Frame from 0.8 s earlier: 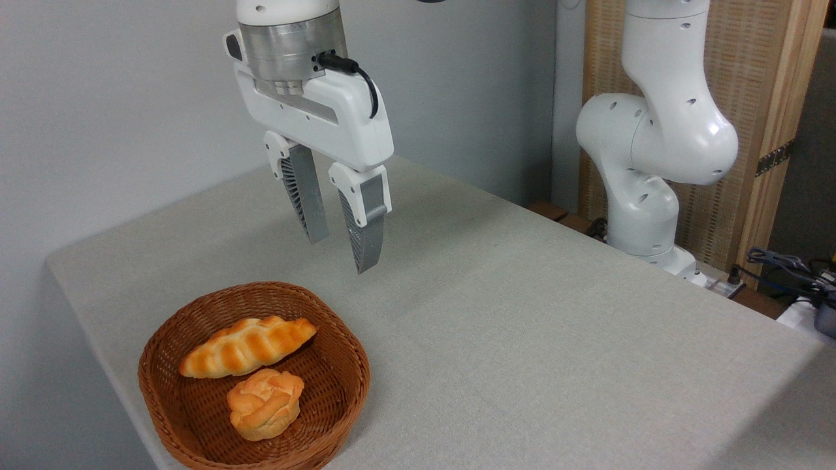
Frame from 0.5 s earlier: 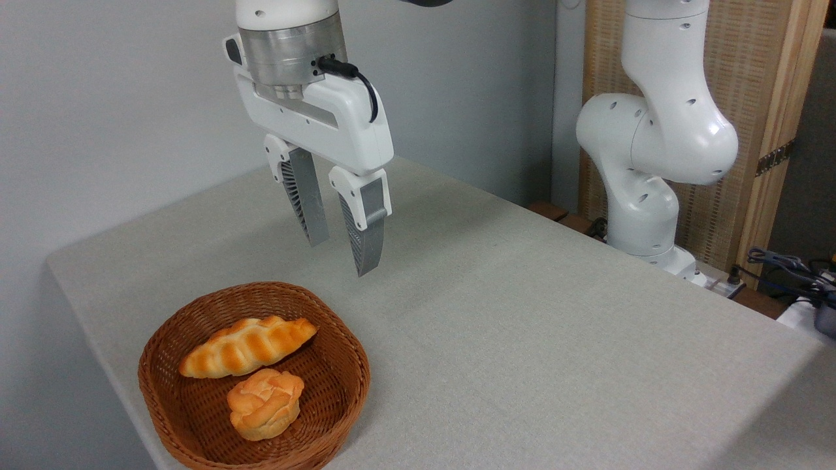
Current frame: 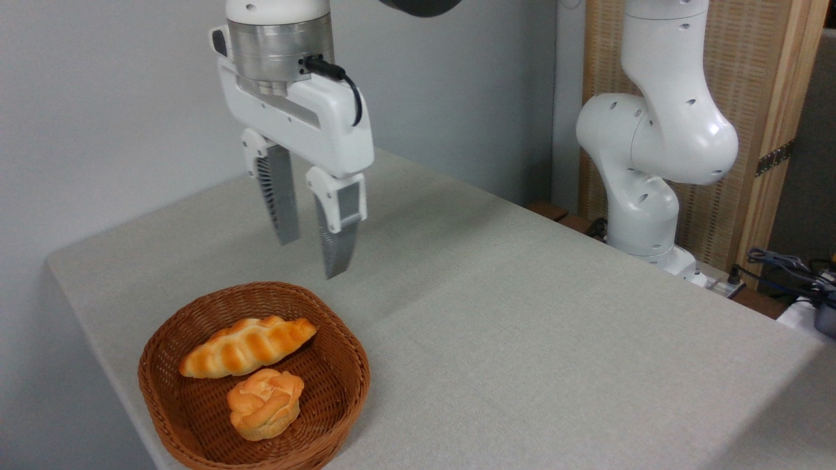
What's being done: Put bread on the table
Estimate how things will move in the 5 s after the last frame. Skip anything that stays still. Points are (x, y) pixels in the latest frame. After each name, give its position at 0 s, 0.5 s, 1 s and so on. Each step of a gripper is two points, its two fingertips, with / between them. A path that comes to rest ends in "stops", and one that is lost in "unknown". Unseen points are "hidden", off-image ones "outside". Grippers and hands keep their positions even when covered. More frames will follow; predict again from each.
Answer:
long golden croissant: (248, 347) (248, 347) (247, 348) (247, 350) (247, 350) (247, 350) (278, 304) (308, 257) (337, 238) (362, 257) (388, 277)
robot gripper: (290, 242)/(336, 274) (233, 292)/(264, 331) (228, 320)/(252, 356) (237, 331)/(252, 364) (242, 334)/(252, 368) (243, 338)/(249, 363) (271, 290)/(280, 313) (299, 243)/(310, 262) (320, 217)/(334, 237) (329, 224)/(348, 249) (337, 231)/(363, 261)

